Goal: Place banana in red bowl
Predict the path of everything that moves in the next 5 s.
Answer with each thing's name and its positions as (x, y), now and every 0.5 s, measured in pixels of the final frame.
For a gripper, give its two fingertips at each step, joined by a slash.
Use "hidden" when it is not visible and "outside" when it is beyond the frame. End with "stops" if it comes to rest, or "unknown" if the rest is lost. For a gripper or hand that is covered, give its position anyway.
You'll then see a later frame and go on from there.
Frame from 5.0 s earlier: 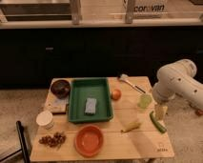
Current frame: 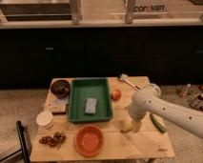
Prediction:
robot gripper: (135, 132)/(133, 126) (135, 133)/(131, 124) (134, 133)/(129, 123) (134, 134)/(127, 121) (134, 134)/(125, 120) (134, 135)/(126, 120) (134, 136)/(126, 121) (134, 137)/(126, 121) (134, 137)/(127, 121) (133, 138)/(126, 121) (132, 137)/(126, 121)

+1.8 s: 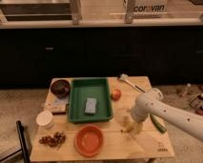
yellow banana: (132, 126) (132, 126) (132, 126) (132, 126) (132, 126) (132, 126) (132, 126) (132, 126) (129, 126) (126, 125) (124, 124)
robot gripper: (134, 134)/(125, 120) (134, 135)/(126, 120) (134, 136)/(126, 121) (134, 136)/(126, 121) (134, 137)/(127, 121) (134, 138)/(127, 121) (132, 137)/(126, 121) (131, 133)/(126, 125) (128, 132)/(124, 124) (125, 132)/(121, 123) (122, 131)/(118, 123)

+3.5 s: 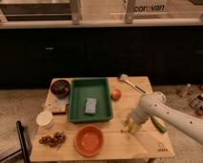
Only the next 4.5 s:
yellow banana: (132, 126) (129, 126) (126, 125) (124, 124) (121, 124) (118, 123) (115, 122) (112, 122) (110, 121) (107, 120)
robot gripper: (131, 133)/(126, 125) (128, 132)/(124, 124) (125, 132)/(121, 123) (122, 131)/(118, 123) (119, 130)/(115, 122) (117, 129)/(113, 121) (114, 129)/(110, 120) (111, 128)/(107, 120) (108, 127)/(104, 119) (105, 127)/(102, 118)

